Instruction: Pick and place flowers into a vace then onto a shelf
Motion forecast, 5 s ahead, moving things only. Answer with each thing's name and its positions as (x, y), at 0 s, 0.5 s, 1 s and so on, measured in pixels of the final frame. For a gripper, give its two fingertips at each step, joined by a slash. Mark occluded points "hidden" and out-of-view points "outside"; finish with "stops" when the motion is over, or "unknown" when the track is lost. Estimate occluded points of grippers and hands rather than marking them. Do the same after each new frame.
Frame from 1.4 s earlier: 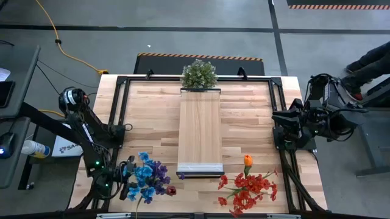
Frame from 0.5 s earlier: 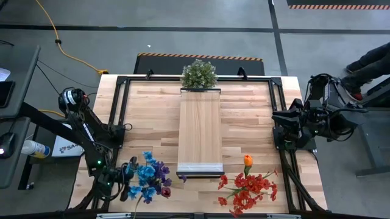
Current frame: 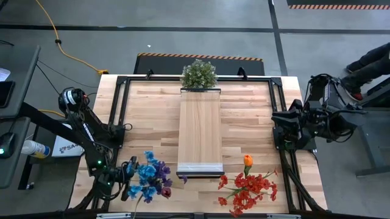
glass vase of blue and purple flowers: (152, 181) (152, 181) (152, 181) (153, 180) (155, 178) (156, 176) (156, 175) (156, 175) (157, 174) (158, 170) (159, 168)
robot's left gripper: (149, 175)/(146, 191) (149, 174)/(146, 190) (149, 175)/(146, 190) (149, 175)/(146, 191) (153, 173)/(151, 188) (154, 172)/(152, 188) (156, 172)/(154, 188) (156, 172)/(155, 187) (157, 170)/(156, 186) (160, 168)/(160, 184) (161, 168)/(161, 180)
robot's right gripper: (271, 118)/(271, 114) (272, 117)/(271, 114) (271, 118)/(271, 115) (271, 118)/(271, 115) (270, 121)/(270, 117) (270, 122)/(270, 118) (269, 124)/(269, 120) (269, 126)/(268, 122) stops

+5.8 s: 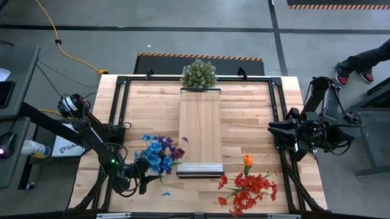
glass vase of blue and purple flowers: (161, 161) (159, 159) (154, 153) (147, 146) (153, 128) (165, 103) (177, 85) (195, 78) (202, 77) (203, 78) (205, 79)
robot's left gripper: (161, 169)/(161, 178) (162, 168)/(162, 177) (160, 166)/(160, 175) (156, 160)/(156, 169) (159, 142)/(160, 152) (173, 120)/(175, 129) (185, 102)/(187, 110) (199, 93)/(201, 101) (201, 91)/(203, 99) (200, 93)/(203, 101) (203, 95)/(206, 103)
robot's right gripper: (268, 128)/(268, 124) (268, 128)/(268, 124) (268, 128)/(268, 124) (268, 128)/(268, 124) (269, 126)/(269, 122) (271, 124)/(271, 119) (273, 119)/(273, 115) stops

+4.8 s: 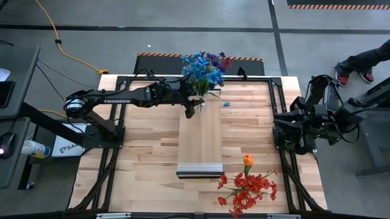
robot's left gripper: (201, 94)/(204, 102) (203, 96)/(206, 104) (202, 97)/(205, 106) (200, 96)/(203, 105) (199, 96)/(203, 106) (199, 97)/(202, 108) (196, 95)/(201, 107) (189, 94)/(194, 107) (179, 104)/(183, 119) (167, 123)/(166, 140) (160, 135)/(158, 152)
robot's right gripper: (274, 120)/(274, 116) (274, 121)/(274, 117) (275, 122)/(274, 117) (275, 122)/(274, 117) (275, 122)/(274, 117) (275, 122)/(274, 117) (275, 122)/(274, 117) (275, 123)/(274, 119) (275, 124)/(274, 119) (273, 130)/(272, 126) (282, 144)/(280, 140)

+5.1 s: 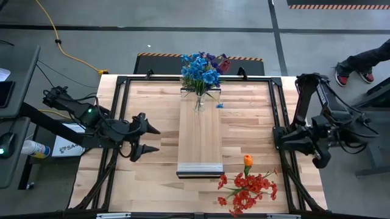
robot's left gripper: (160, 134)/(158, 151) (161, 130)/(162, 145) (164, 129)/(165, 144) (164, 128)/(165, 143) (164, 129)/(165, 144) (163, 133)/(163, 148) (163, 134)/(163, 150) (163, 135)/(162, 151) stops
robot's right gripper: (283, 143)/(281, 139) (281, 138)/(279, 134) (280, 147)/(279, 143) (277, 164)/(277, 161) (268, 184)/(268, 181) (264, 189)/(264, 186) (257, 176)/(257, 173) (263, 176)/(262, 172) (271, 188)/(271, 185) (266, 205)/(265, 201) (254, 203)/(254, 200)

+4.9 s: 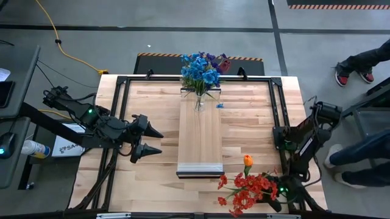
robot's right gripper: (256, 204)/(255, 201) (251, 202)/(250, 199) (252, 204)/(251, 197) (255, 209)/(254, 202) (254, 206)/(252, 198) stops

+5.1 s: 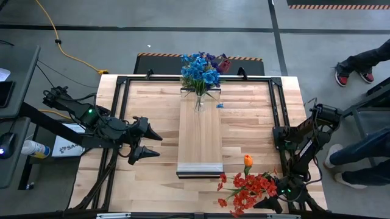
glass vase of red and orange flowers: (247, 188) (247, 188) (247, 188) (247, 188) (247, 188) (244, 185) (241, 181) (238, 176) stops
robot's right gripper: (254, 209)/(250, 197) (254, 209)/(250, 198) (254, 208)/(249, 196) (252, 203)/(249, 189) (251, 199)/(248, 185) (248, 194)/(246, 180) (242, 188)/(242, 174) (238, 187)/(238, 173) stops

